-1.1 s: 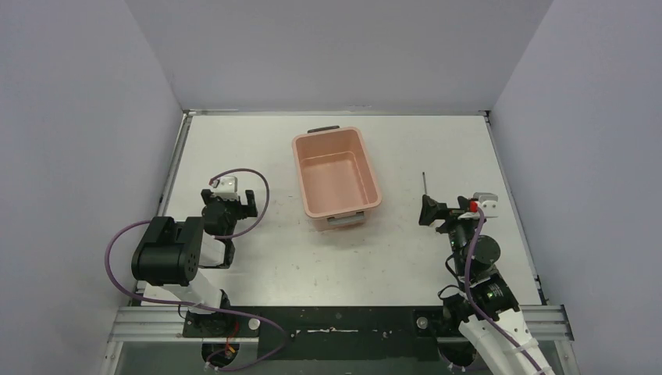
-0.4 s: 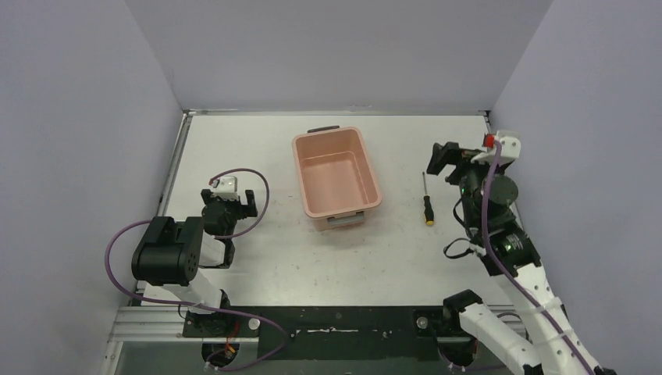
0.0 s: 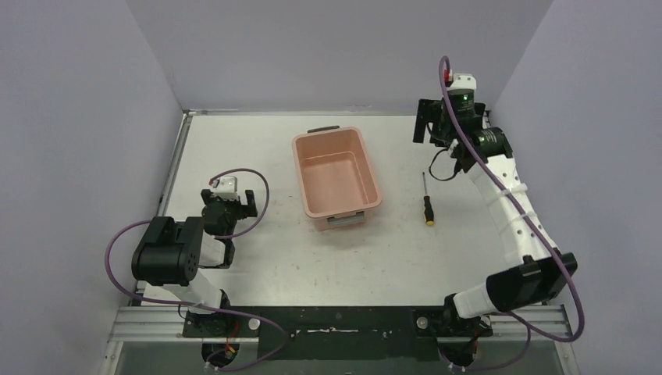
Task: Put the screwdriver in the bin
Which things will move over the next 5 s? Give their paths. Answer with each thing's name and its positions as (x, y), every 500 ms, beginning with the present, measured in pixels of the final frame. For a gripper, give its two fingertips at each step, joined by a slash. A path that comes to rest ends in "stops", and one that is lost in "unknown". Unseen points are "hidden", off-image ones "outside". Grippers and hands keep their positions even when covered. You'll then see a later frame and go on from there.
screwdriver with black and yellow handle: (427, 200) (427, 200) (427, 200) (431, 185) (437, 156) (431, 139) (380, 134) hidden hidden hidden (333, 190)
right gripper: (417, 141)/(447, 145) (416, 189)/(448, 192) (423, 213)/(436, 214) (426, 200)/(439, 201) (433, 171)/(446, 173) (427, 154)/(439, 156) (375, 149)/(388, 150) (335, 168)/(348, 169) (331, 198)/(344, 197) (327, 204)/(346, 201) (327, 184)/(354, 179)

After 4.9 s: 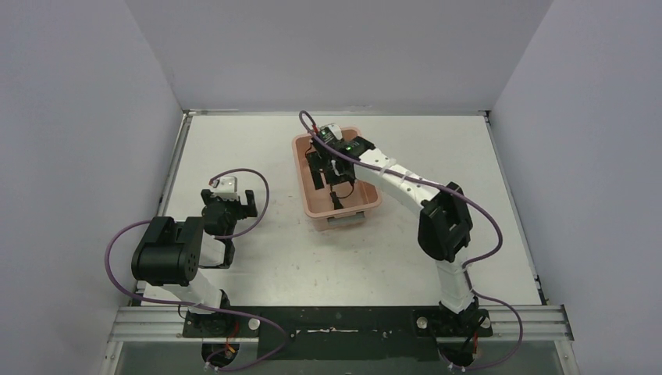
right gripper: (318, 187)/(345, 181) (372, 167)/(393, 169) (411, 206)/(429, 211) (414, 208)/(430, 214) (414, 213)/(430, 219) (413, 224)/(430, 230) (408, 226)/(427, 230) (405, 231)/(424, 234) stops

